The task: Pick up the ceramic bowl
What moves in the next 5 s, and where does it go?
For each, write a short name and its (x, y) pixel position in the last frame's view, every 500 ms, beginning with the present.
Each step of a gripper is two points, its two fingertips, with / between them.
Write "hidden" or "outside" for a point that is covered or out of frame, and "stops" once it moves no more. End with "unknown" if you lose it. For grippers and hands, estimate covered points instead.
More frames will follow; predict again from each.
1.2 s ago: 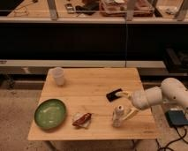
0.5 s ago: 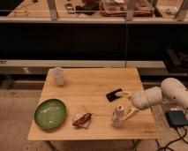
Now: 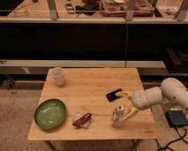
robot's right gripper: (119, 117)/(115, 95) (119, 117)/(115, 95) (129, 103)/(129, 80) (126, 95)/(121, 69) (109, 102)/(92, 83) (107, 102)/(88, 86) (94, 96)/(72, 85) (82, 98)/(59, 95) (81, 98)/(59, 98) (73, 93)/(52, 94) (69, 90)/(50, 93)

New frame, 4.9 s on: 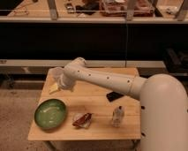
green ceramic bowl: (51, 114) (51, 114) (51, 114) (51, 114) (51, 114) (50, 114) (49, 115) (49, 116) (49, 116) (47, 114) (41, 106)
robot's right gripper: (69, 90)/(50, 93) (65, 95)/(47, 99) (65, 99)/(49, 104) (68, 97)/(52, 102) (66, 98)/(51, 102) (64, 101)/(54, 105) (63, 104)/(53, 108) (63, 104)/(52, 109) (62, 105)/(53, 108) (58, 105)/(57, 106) (54, 99)/(54, 99)

